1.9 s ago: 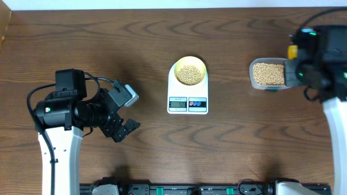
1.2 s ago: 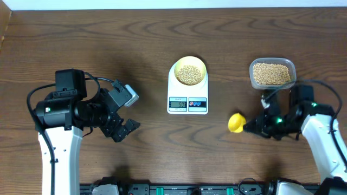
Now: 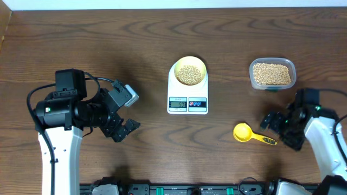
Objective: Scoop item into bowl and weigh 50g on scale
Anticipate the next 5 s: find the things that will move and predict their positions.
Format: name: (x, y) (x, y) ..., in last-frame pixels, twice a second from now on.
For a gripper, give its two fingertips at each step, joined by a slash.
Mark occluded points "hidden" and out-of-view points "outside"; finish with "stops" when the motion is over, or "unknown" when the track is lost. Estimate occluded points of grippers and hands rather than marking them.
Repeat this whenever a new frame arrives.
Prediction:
robot's right gripper: (261, 125)/(284, 141) (272, 75)/(297, 87) (273, 69)/(297, 78) (263, 82)/(287, 85) (255, 115)/(286, 100) (253, 119)/(285, 108) (253, 110)/(284, 102) (254, 106)/(285, 100) (256, 110)/(285, 107) stops

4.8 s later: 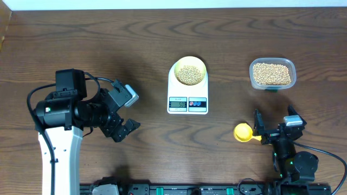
robot's left gripper: (121, 103)/(138, 125) (121, 103)/(138, 125) (121, 103)/(138, 125) (121, 103)/(138, 125) (121, 103)/(138, 125) (121, 103)/(138, 125) (121, 103)/(138, 125) (126, 111)/(142, 133) (120, 112)/(143, 139) (114, 113)/(143, 136) (111, 108)/(141, 121)

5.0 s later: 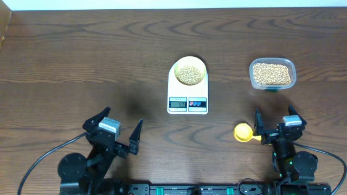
robot's left gripper: (111, 108)/(141, 121) (109, 110)/(140, 121) (106, 109)/(137, 118) (109, 105)/(138, 111) (110, 107)/(138, 112) (107, 108)/(135, 111) (104, 109)/(131, 110) stops

